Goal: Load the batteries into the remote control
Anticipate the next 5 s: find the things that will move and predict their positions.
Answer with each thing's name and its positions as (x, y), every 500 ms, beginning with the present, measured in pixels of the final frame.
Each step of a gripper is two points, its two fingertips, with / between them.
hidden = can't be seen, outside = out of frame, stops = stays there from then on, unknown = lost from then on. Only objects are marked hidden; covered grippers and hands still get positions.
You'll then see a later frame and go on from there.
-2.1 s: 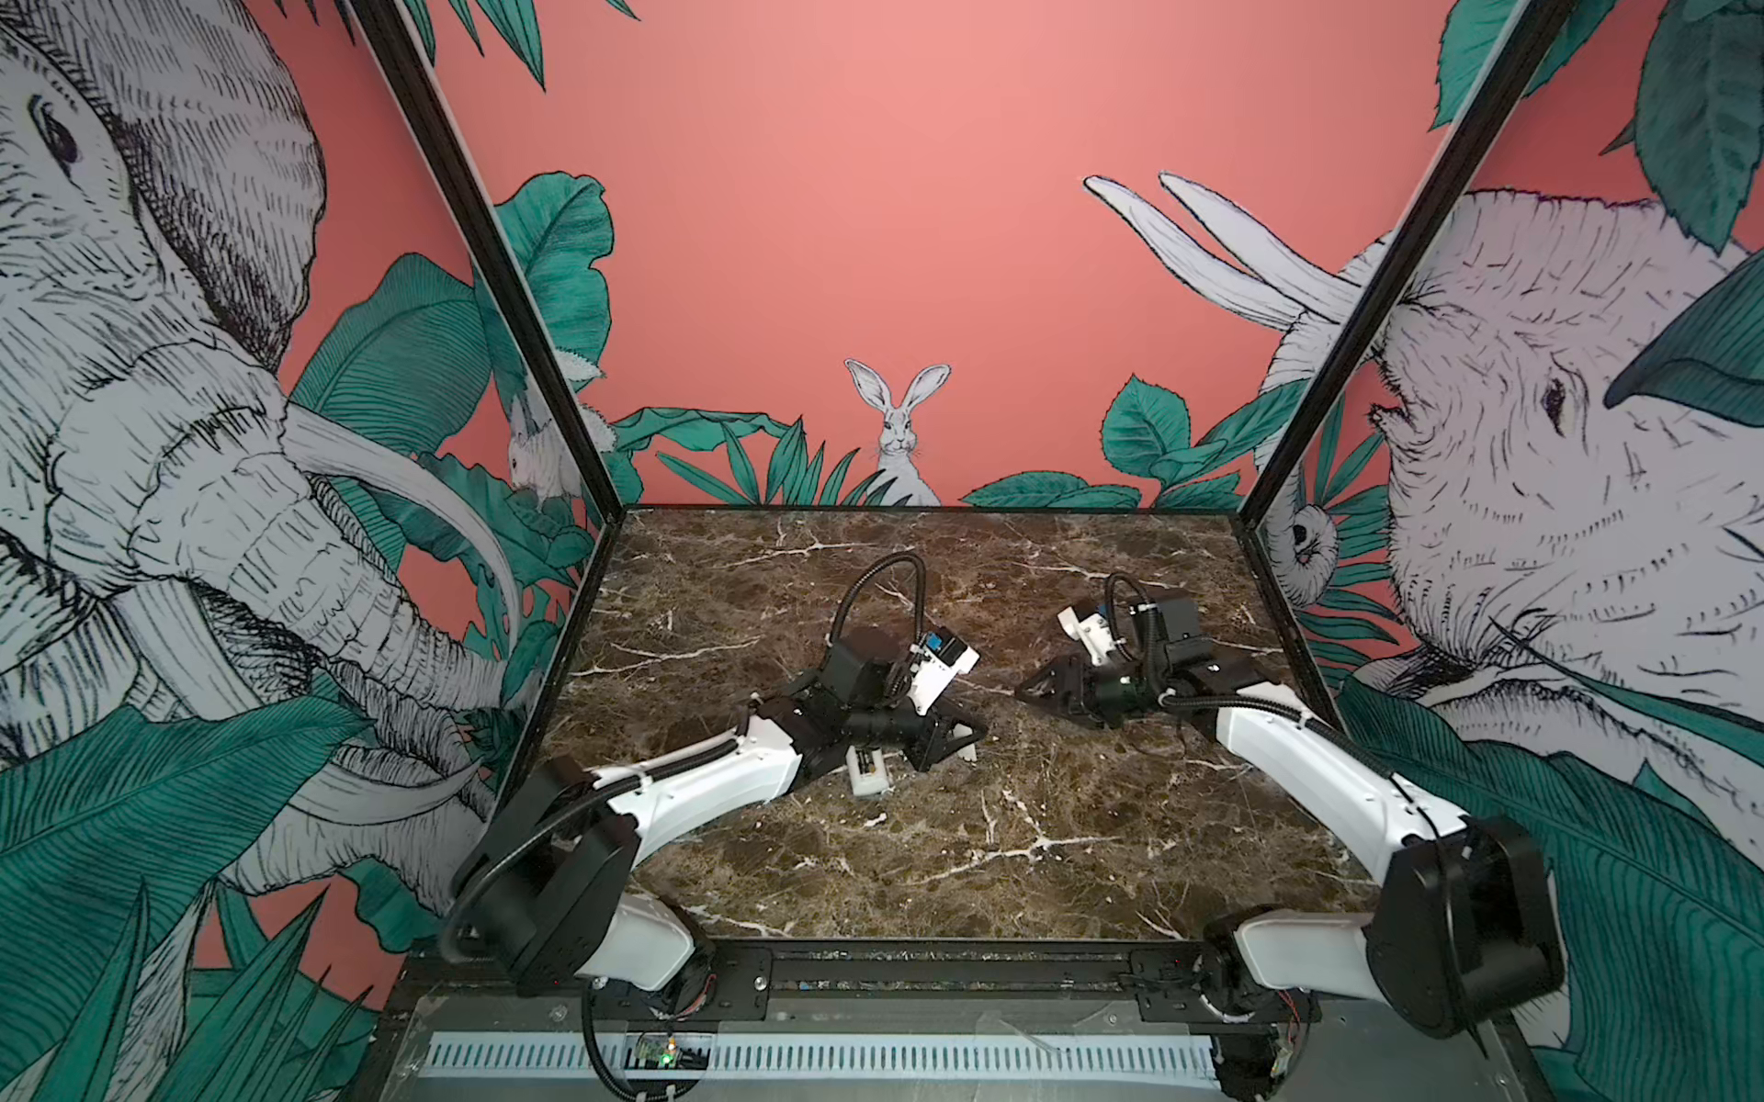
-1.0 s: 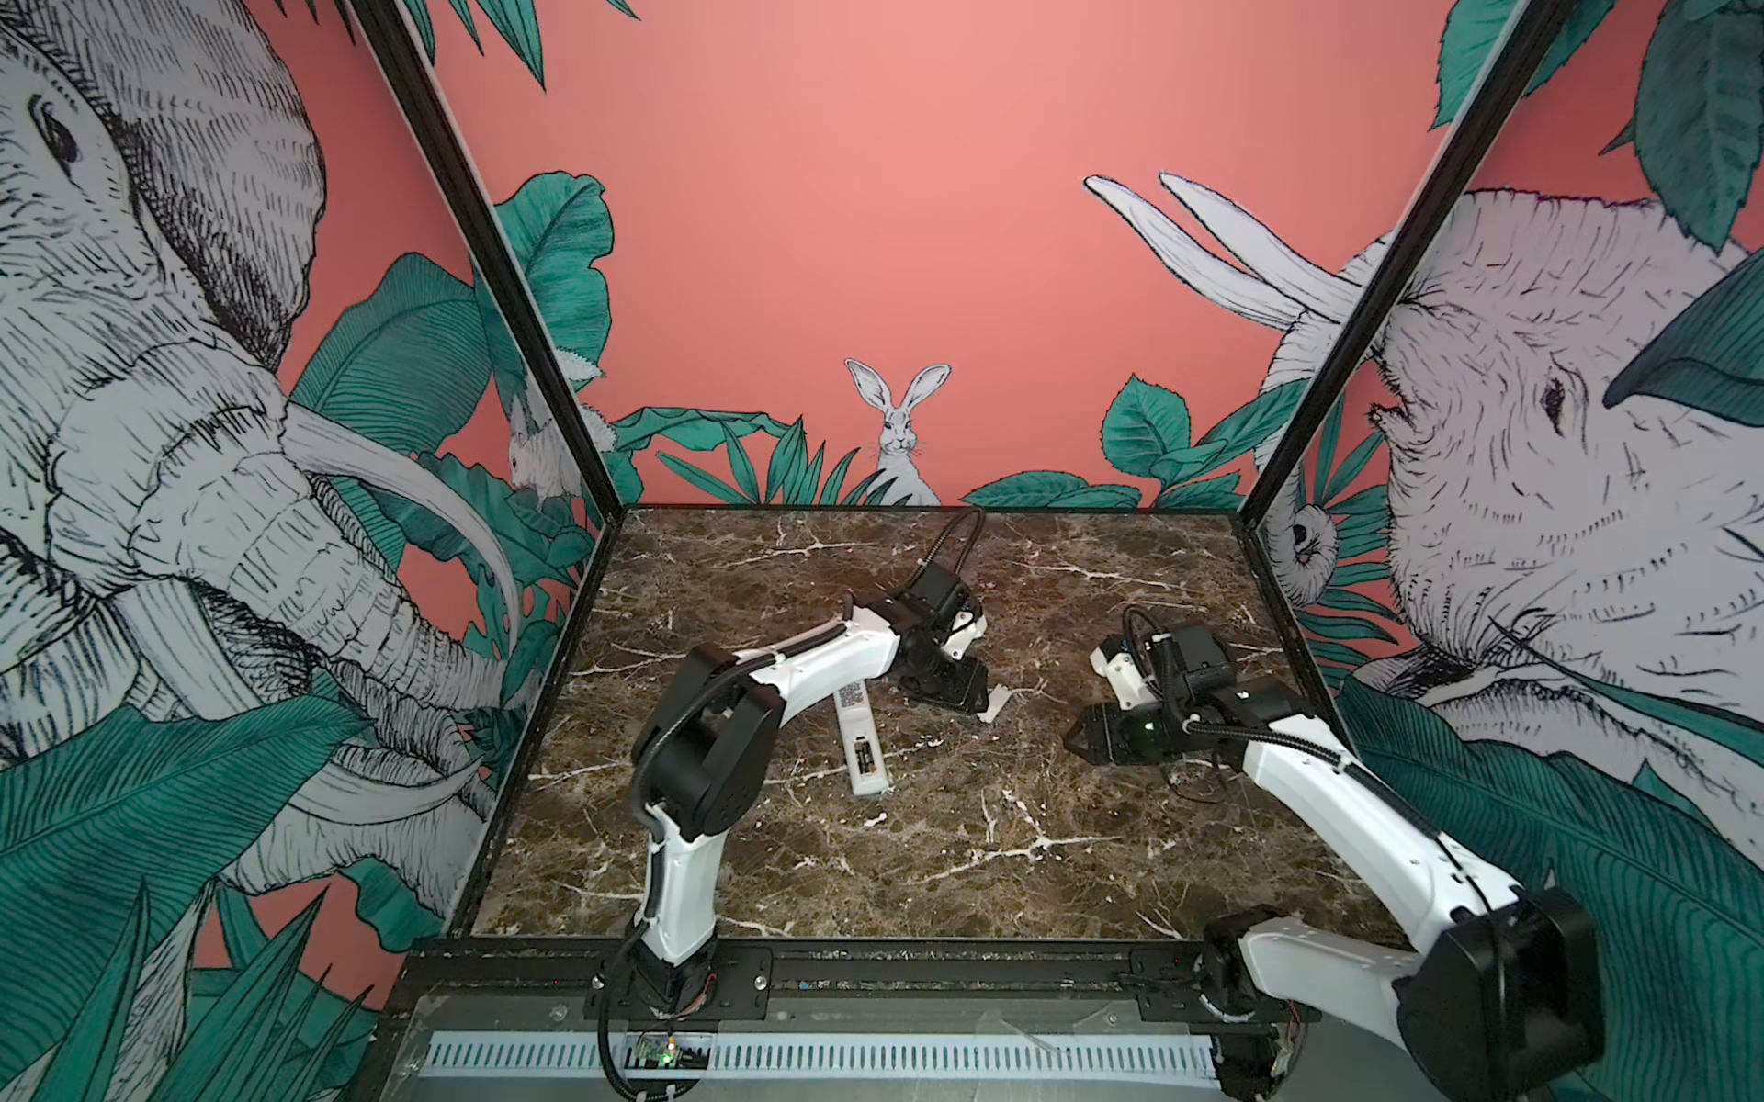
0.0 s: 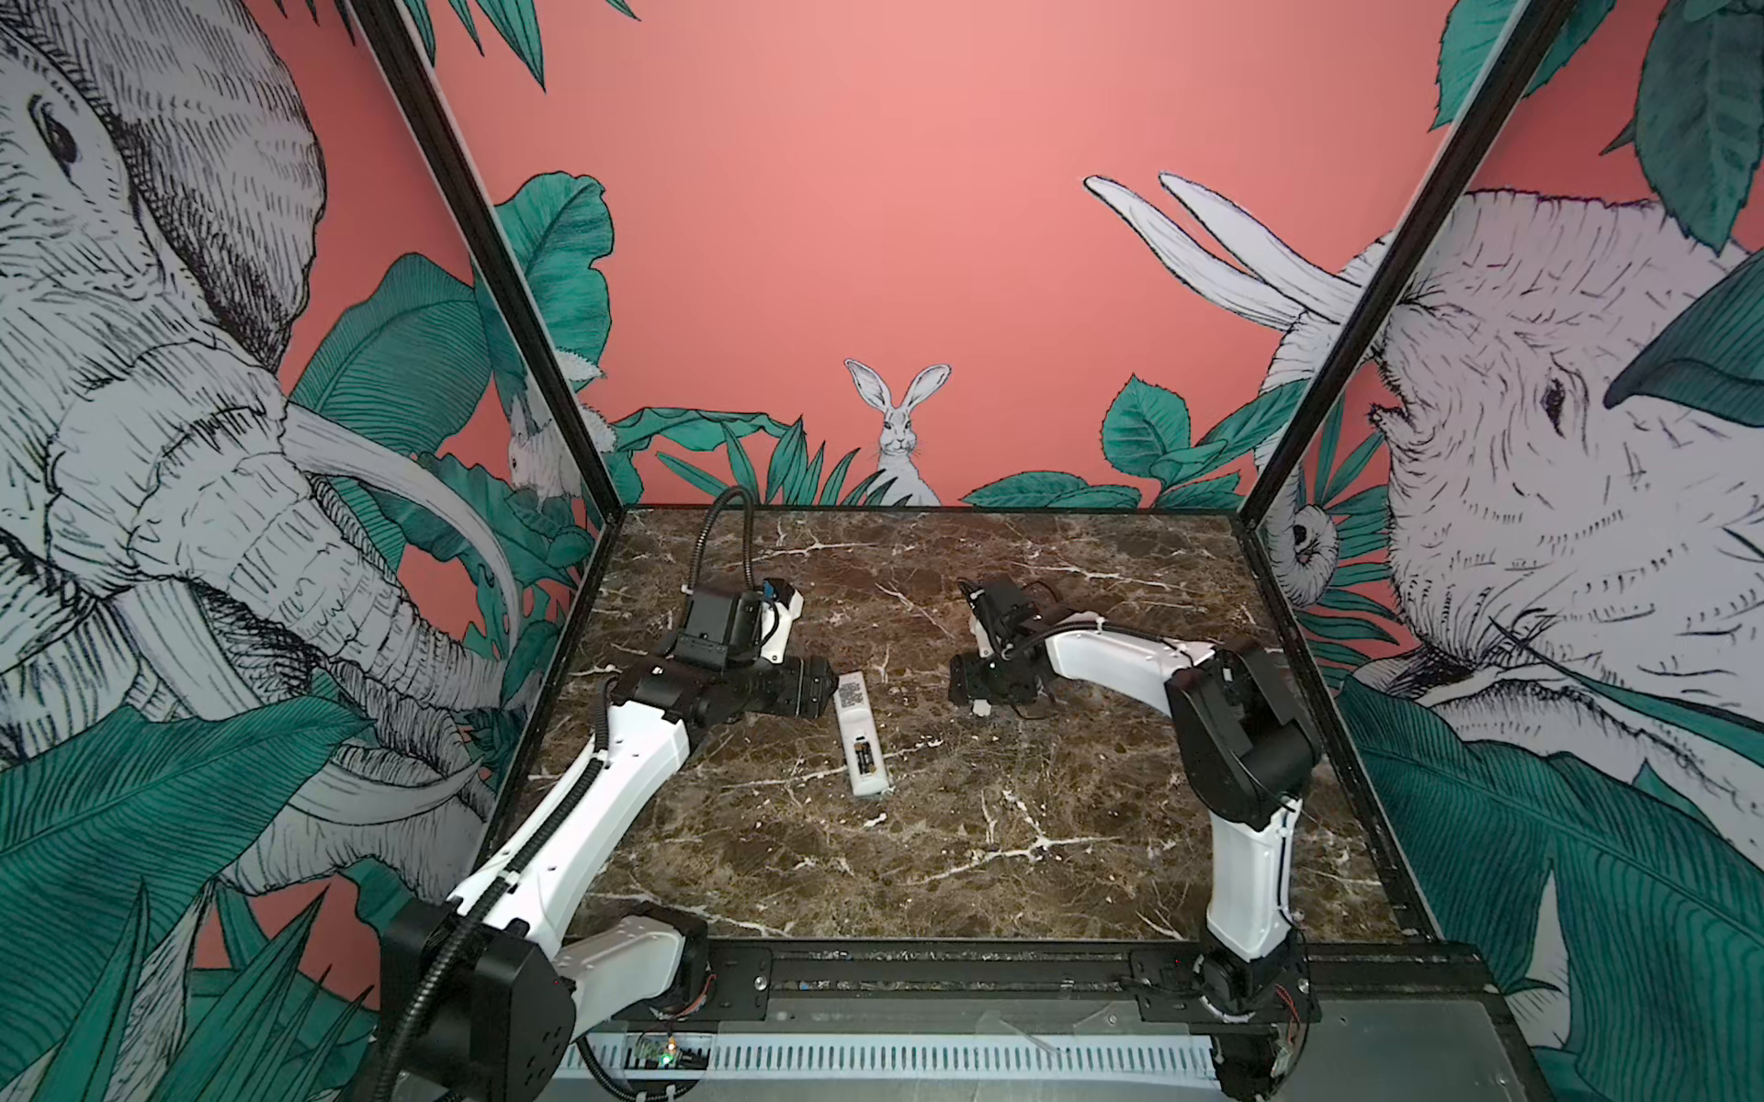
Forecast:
small white battery cover: (981, 703) (977, 704) (976, 705) (975, 705) (973, 708) (971, 720) (974, 734) (967, 742) (971, 755) (997, 739) (992, 741)
left gripper: (830, 697)/(838, 678) (843, 689)/(849, 670) (861, 675)/(867, 658) (876, 672)/(881, 658) (881, 684)/(887, 670) (888, 672)/(895, 658) (897, 675)/(902, 661) (882, 711)/(889, 694) (871, 709)/(877, 690) (888, 679)/(897, 665) (891, 690)/(899, 678)
right gripper: (959, 705)/(951, 689) (957, 709)/(943, 693) (956, 711)/(940, 694) (955, 710)/(939, 693) (955, 712)/(939, 695) (964, 733)/(947, 714) (977, 750)/(961, 728) (970, 756)/(953, 734) (973, 768)/(957, 746) (1009, 748)/(993, 726) (994, 758)/(978, 738)

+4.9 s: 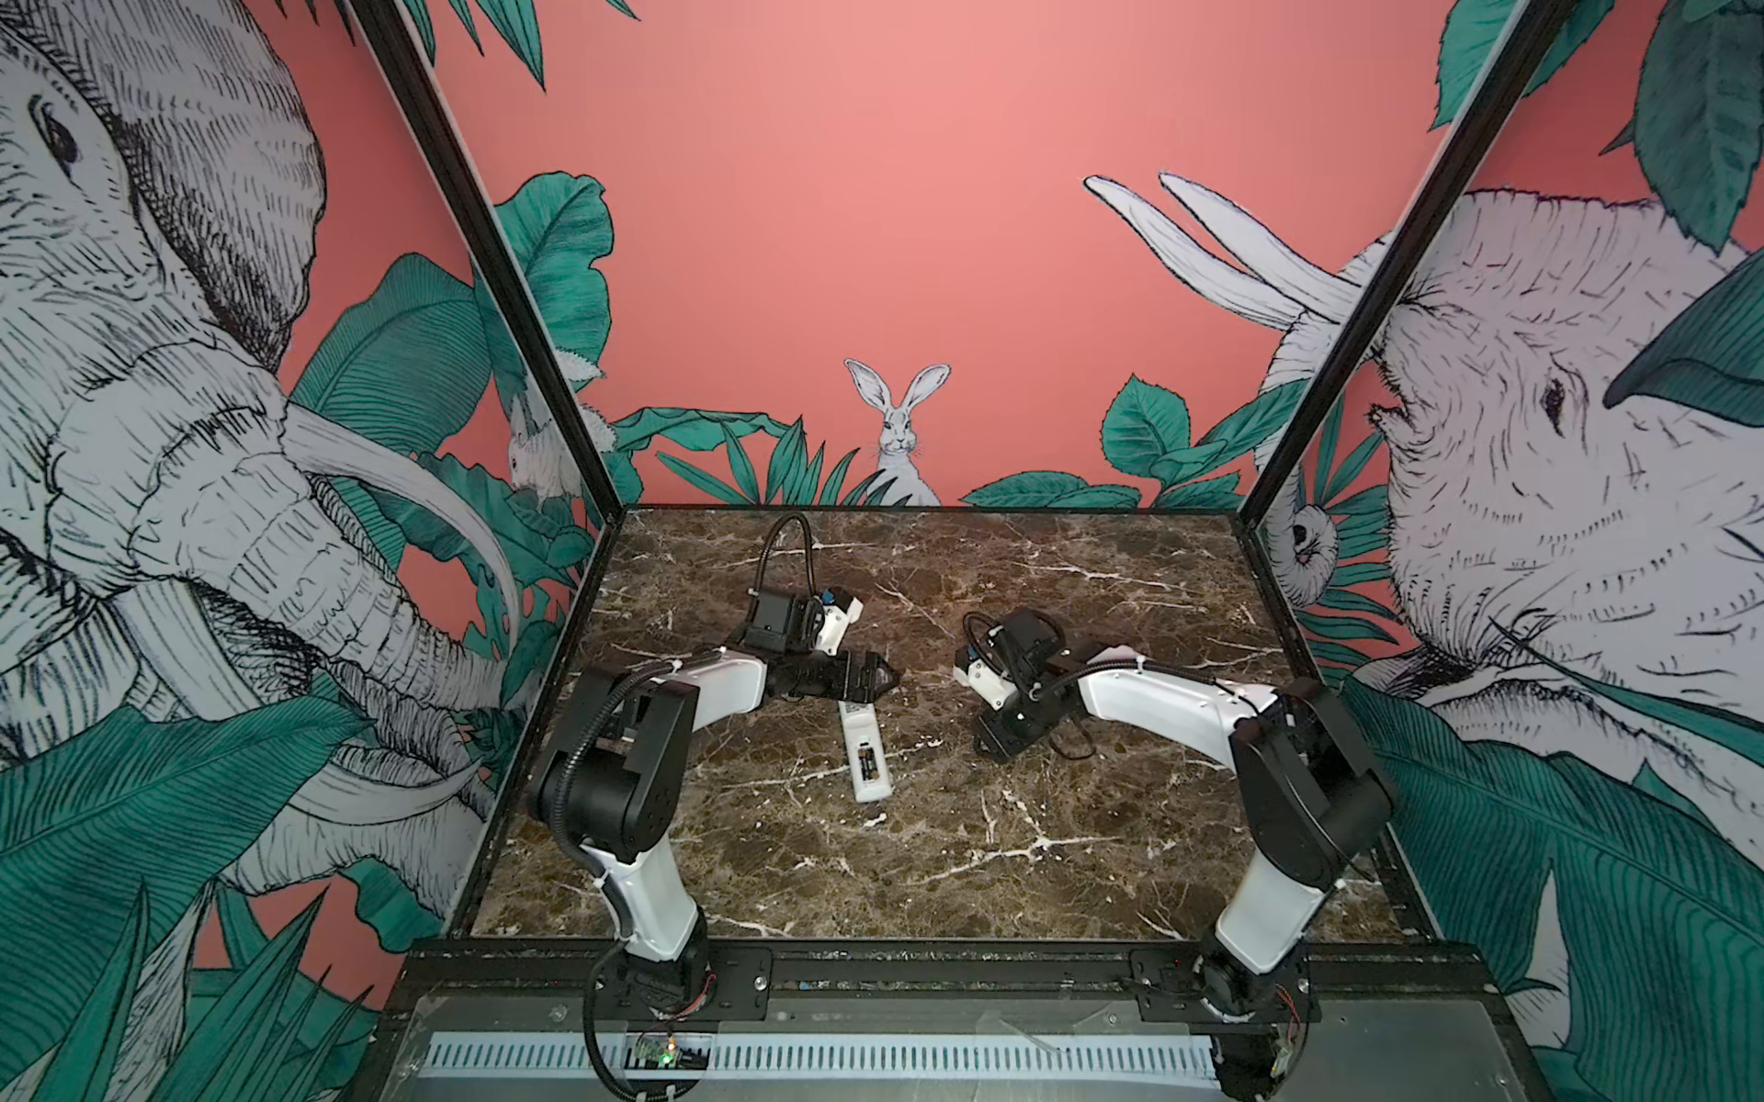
small white battery cover: (992, 741) (987, 744) (982, 735) (979, 725) (983, 721) (976, 747) (968, 728) (973, 734) (978, 740) (949, 735) (932, 736)
left gripper: (893, 686)/(901, 675) (879, 716)/(887, 700) (876, 712)/(886, 694) (880, 715)/(893, 695) (931, 763)/(950, 743) (976, 782)/(993, 772) (989, 771)/(1005, 762) (985, 770)/(998, 759) (982, 769)/(991, 756) (958, 749)/(978, 730) (945, 739)/(971, 716)
right gripper: (995, 758)/(978, 738) (989, 758)/(973, 738) (983, 747)/(968, 728) (979, 735)/(967, 717) (983, 720)/(977, 709) (980, 742)/(972, 730) (977, 720)/(970, 706) (996, 709)/(984, 694) (1016, 699)/(998, 683) (1066, 726)/(1057, 702) (1084, 749)/(1077, 725)

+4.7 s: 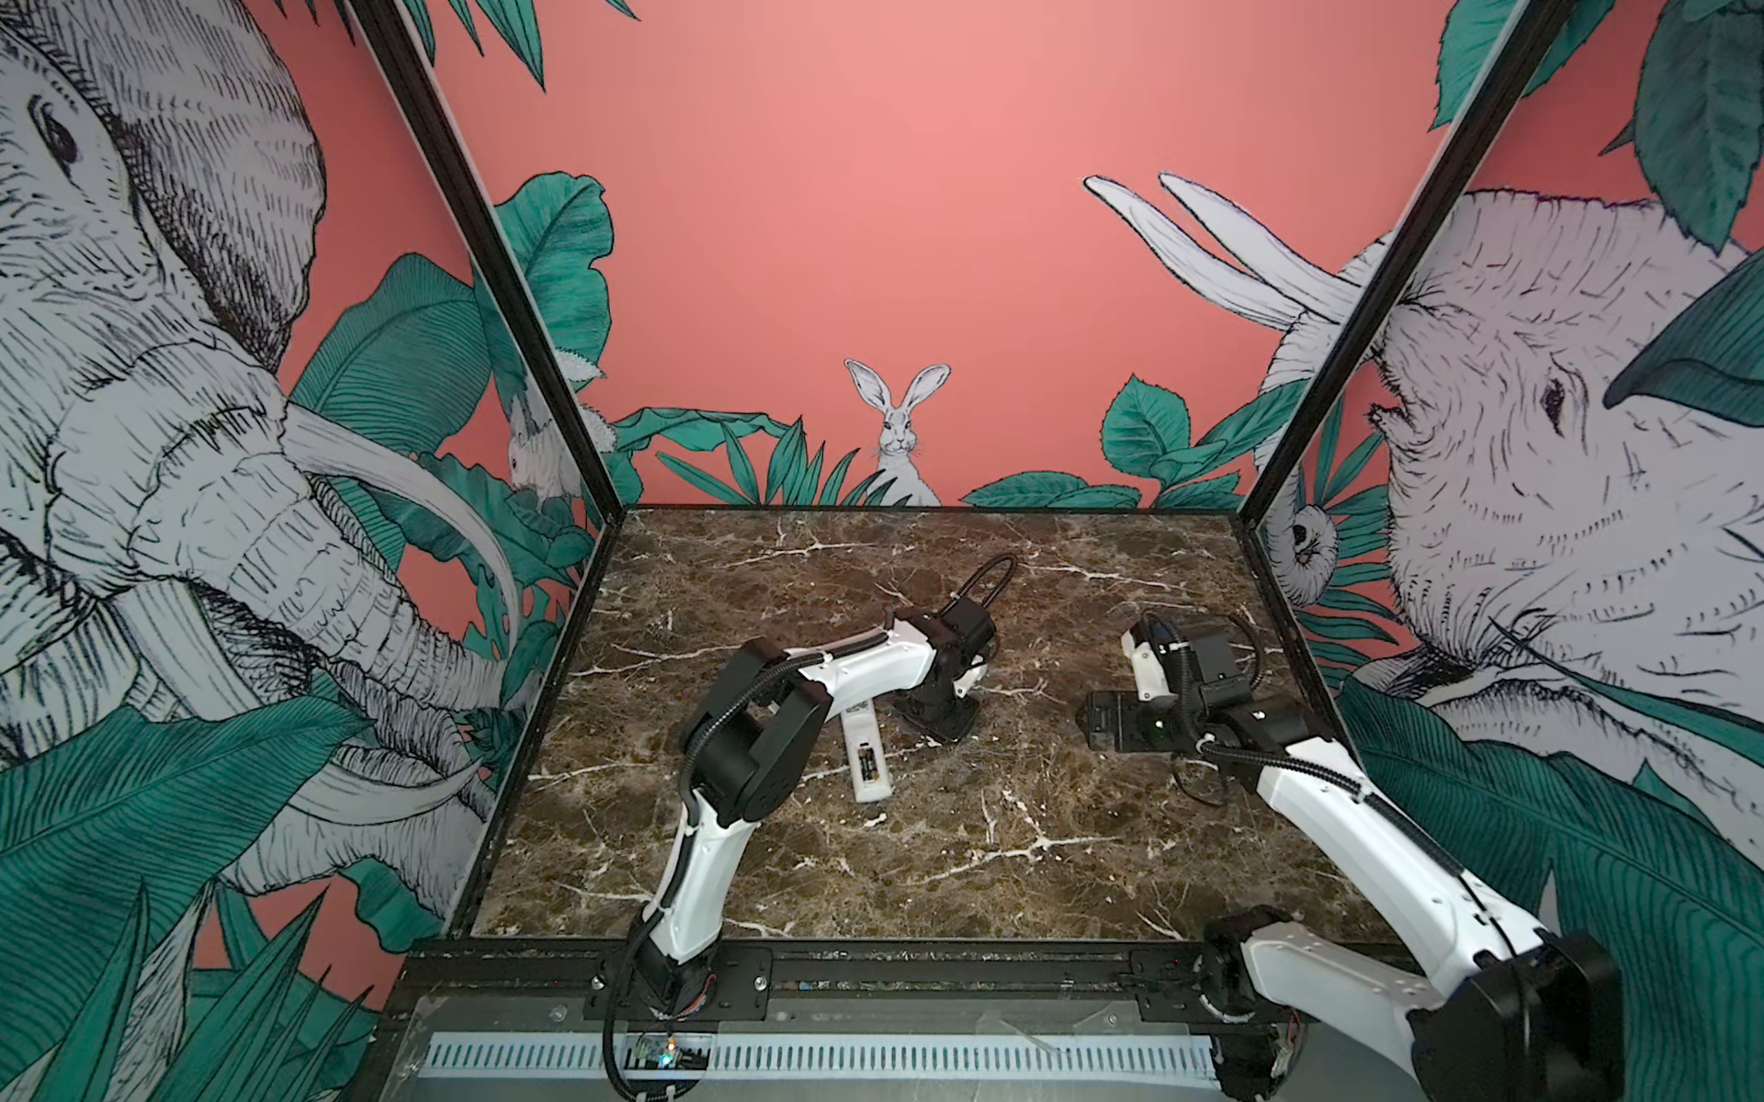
left gripper: (948, 741)/(973, 719) (943, 739)/(970, 714) (957, 738)/(978, 718) (975, 738)/(989, 724) (938, 727)/(953, 715) (898, 722)/(914, 714) (862, 715)/(877, 706) (838, 709)/(850, 693) (831, 711)/(842, 692) (828, 718)/(841, 699) (826, 731)/(840, 711)
right gripper: (1086, 738)/(1080, 711) (1083, 754)/(1075, 731) (1080, 768)/(1073, 741) (1075, 784)/(1070, 751) (1042, 784)/(1034, 751) (1001, 780)/(994, 744) (967, 772)/(961, 736) (944, 759)/(933, 729) (930, 764)/(914, 738) (933, 770)/(916, 746) (940, 775)/(923, 753)

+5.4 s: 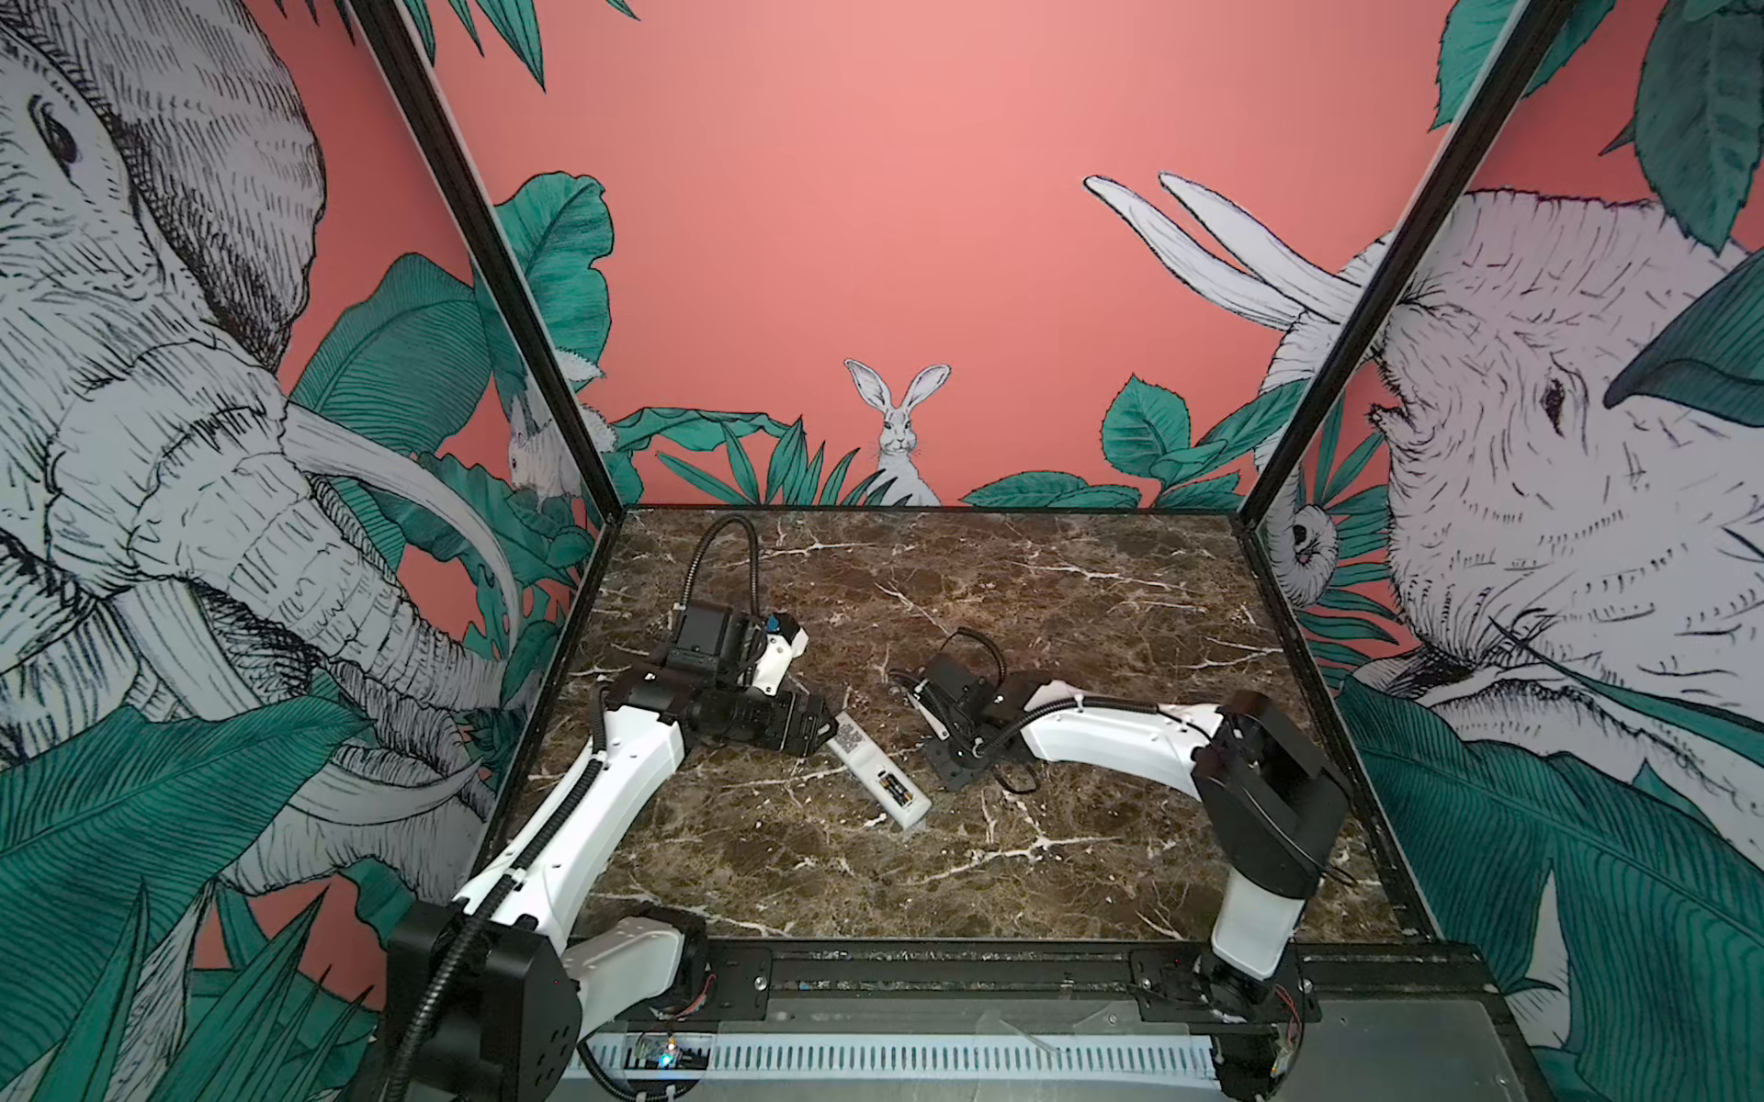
small white battery cover: (951, 774) (904, 796) stops
right gripper: (951, 791)/(934, 766) (901, 815)/(879, 785) (900, 817)/(878, 787) (899, 818)/(877, 788) (901, 823)/(879, 793) (907, 829)/(882, 799) (907, 830)/(882, 800) (907, 831)/(882, 801) (909, 827)/(884, 797) (913, 816)/(889, 786) (913, 811)/(891, 781)

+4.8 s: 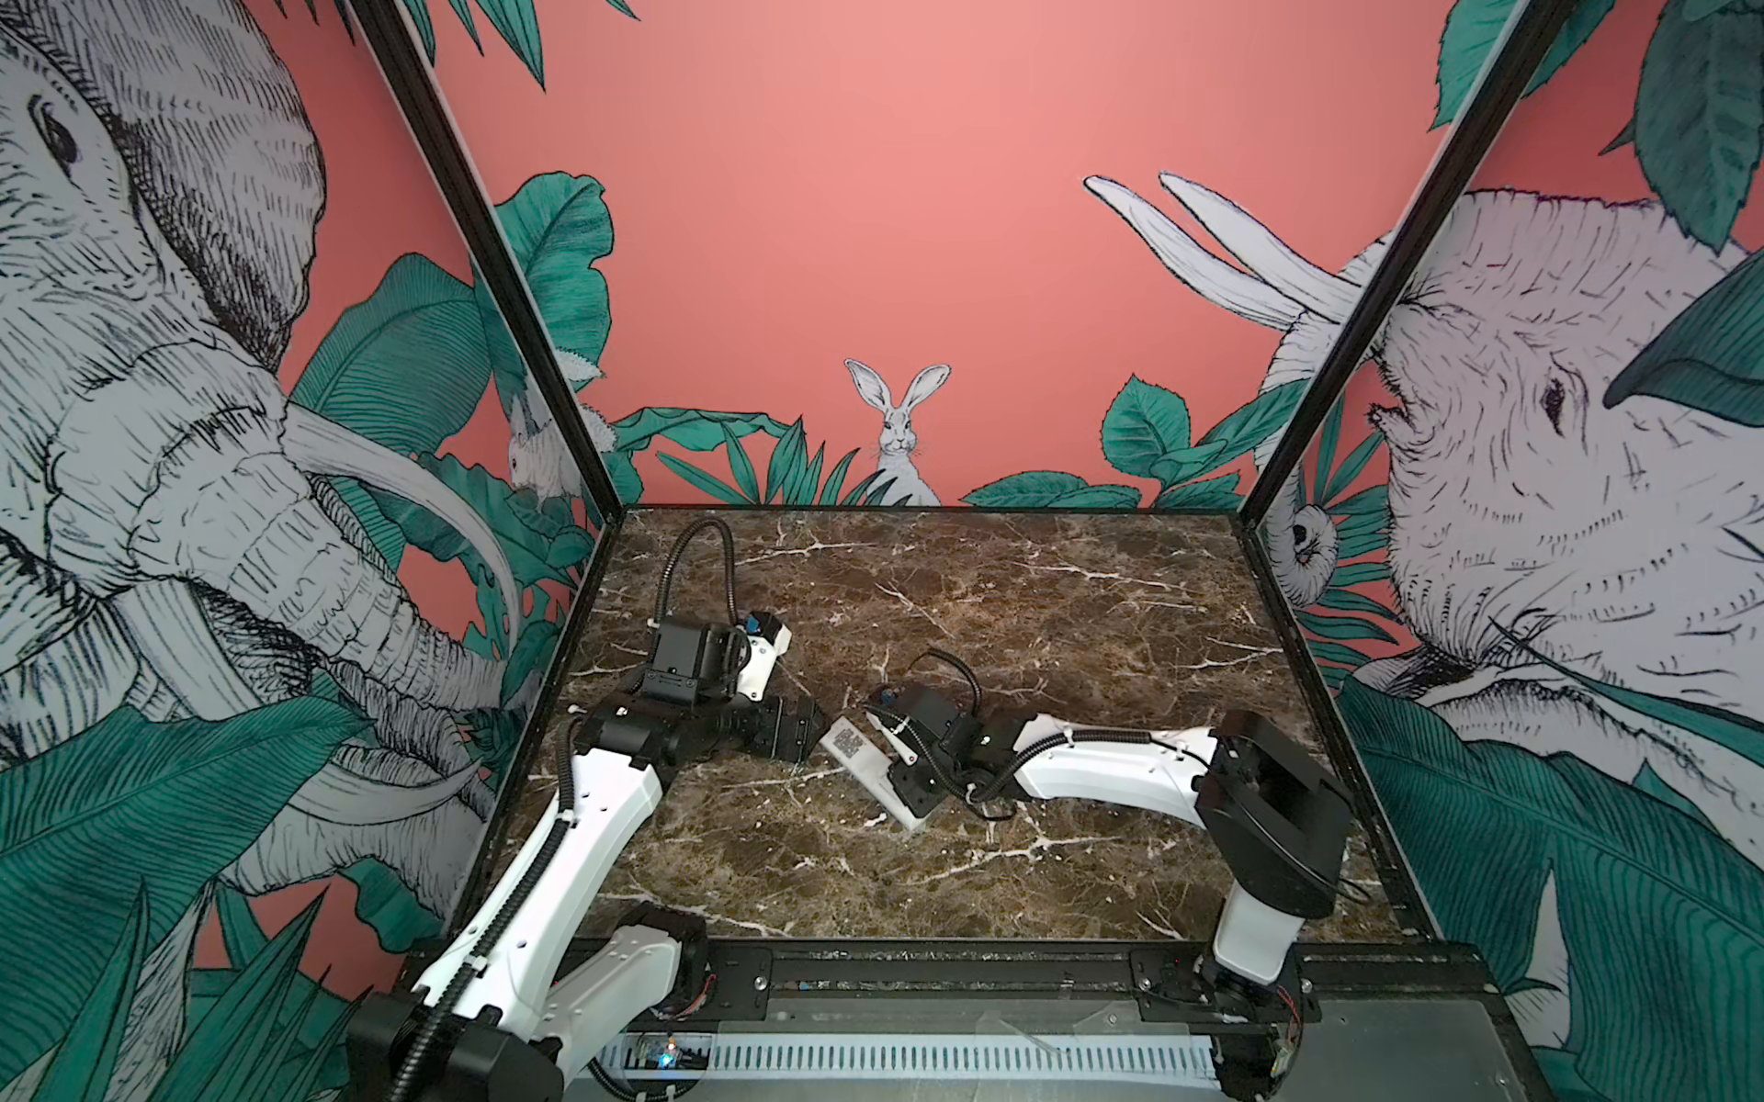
white remote control: (877, 771) (877, 771) (877, 771) (877, 771) (883, 763) (900, 690) (891, 668) (883, 662) (878, 654) (881, 660) (912, 709)
small white battery cover: (899, 796) (899, 796) (899, 796) hidden hidden (923, 711) (912, 711) (907, 708) hidden hidden hidden
left gripper: (813, 749)/(830, 725) (813, 749)/(830, 725) (813, 749)/(830, 725) (813, 749)/(830, 725) (822, 747)/(841, 718) (848, 725)/(877, 692) (876, 686)/(896, 657) (882, 672)/(899, 648) (884, 660)/(900, 638) (889, 658)/(908, 643) (901, 689)/(937, 691)
right gripper: (915, 813)/(893, 782) (908, 807)/(886, 777) (906, 808)/(882, 778) (902, 830)/(873, 800) (910, 819)/(882, 789) (923, 745)/(900, 723) (915, 723)/(897, 706) (914, 719)/(898, 705) (933, 719)/(918, 704) (970, 733)/(956, 712) (1066, 780)/(1055, 744)

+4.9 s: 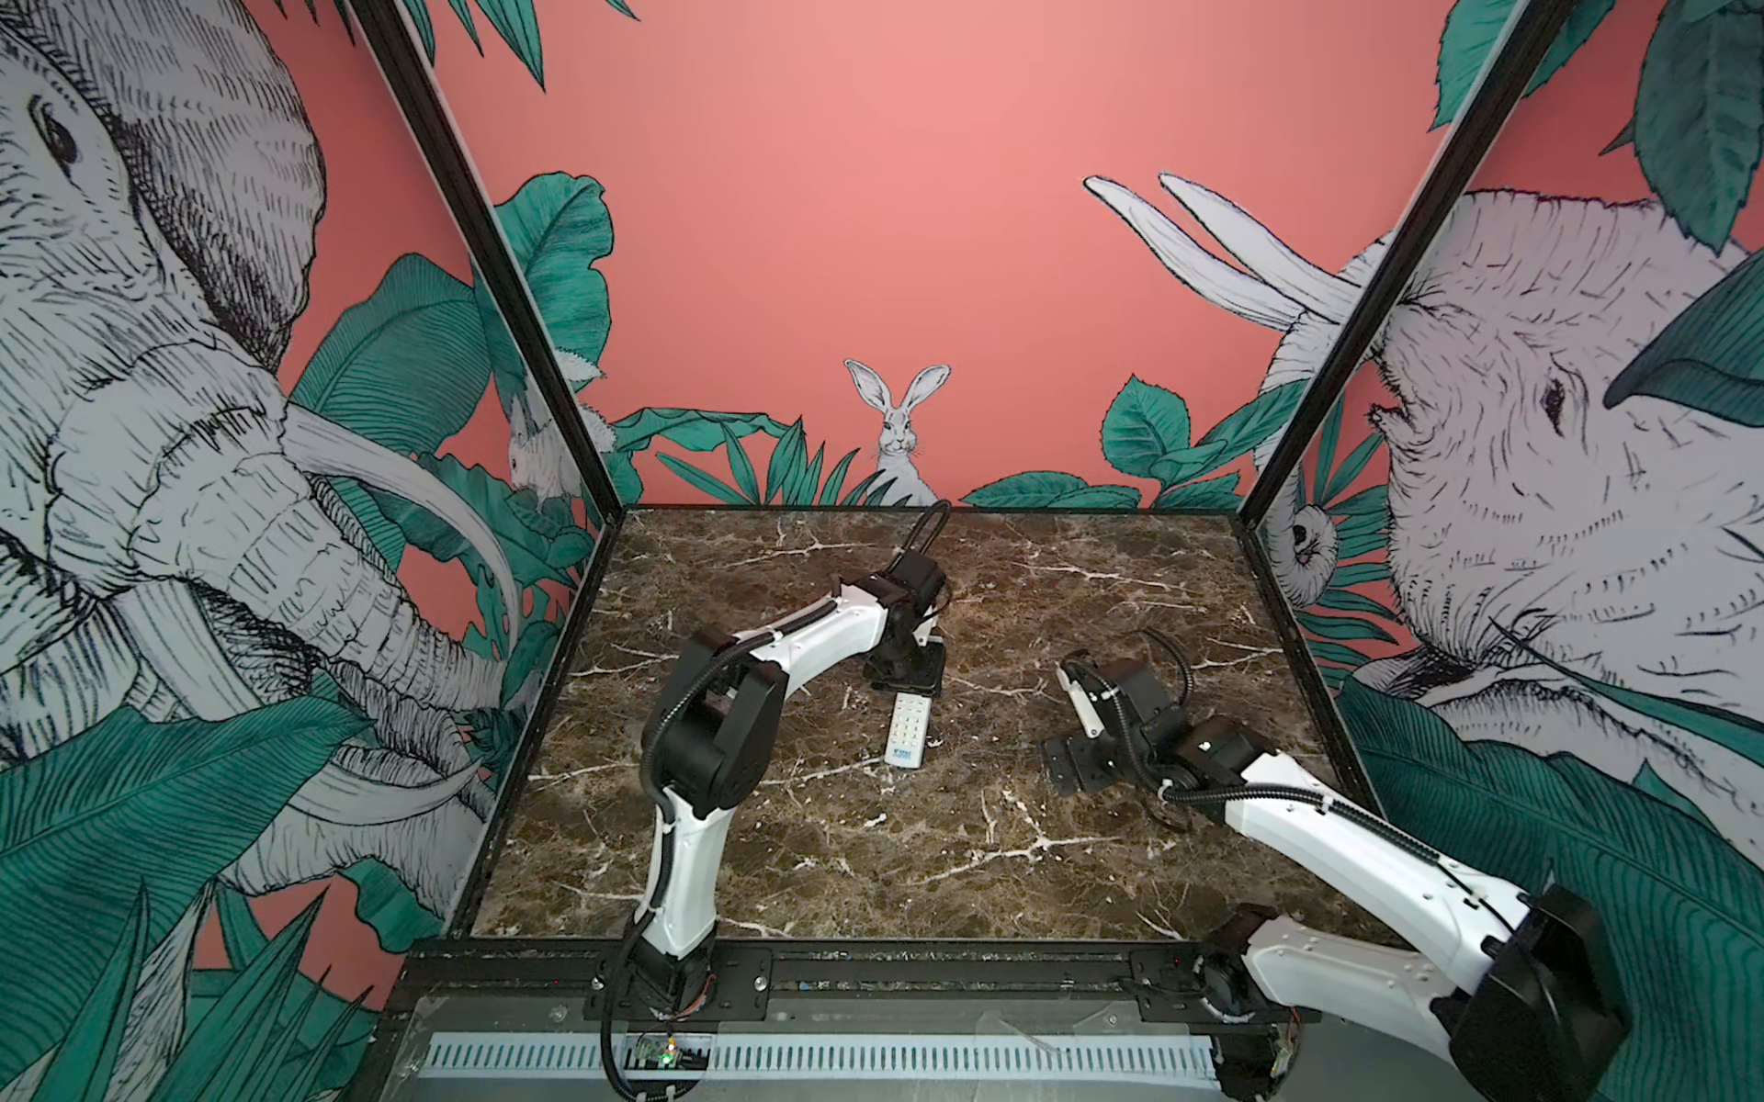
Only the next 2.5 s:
left gripper: (904, 689)/(937, 692) (890, 692)/(934, 689) (896, 683)/(943, 683) (823, 673)/(868, 671) (751, 663)/(792, 659) (684, 653)/(722, 647)
right gripper: (1056, 788)/(1045, 749) (1105, 749)/(1094, 722) (1108, 733)/(1097, 705) (1115, 726)/(1105, 700) (1121, 720)/(1112, 694) (1127, 714)/(1119, 689)

